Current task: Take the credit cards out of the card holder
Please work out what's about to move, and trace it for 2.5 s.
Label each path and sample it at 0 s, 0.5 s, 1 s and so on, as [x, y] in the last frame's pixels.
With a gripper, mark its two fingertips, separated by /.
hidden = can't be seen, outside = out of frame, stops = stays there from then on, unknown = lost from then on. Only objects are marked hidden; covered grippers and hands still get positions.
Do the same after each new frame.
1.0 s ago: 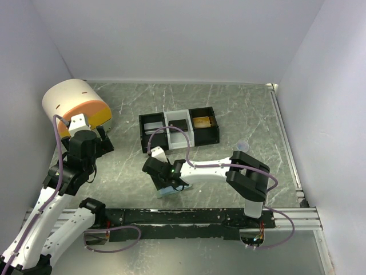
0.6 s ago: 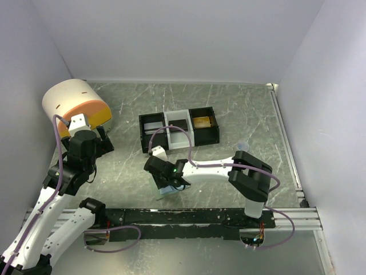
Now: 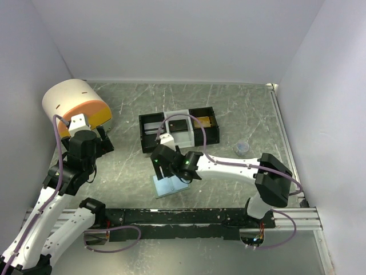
robot's right gripper: [159, 172]/[173, 166] [170, 177]/[184, 172] [170, 178]/[182, 174] [169, 179]/[181, 174] [179, 141]/[198, 138] [233, 127]/[252, 132]

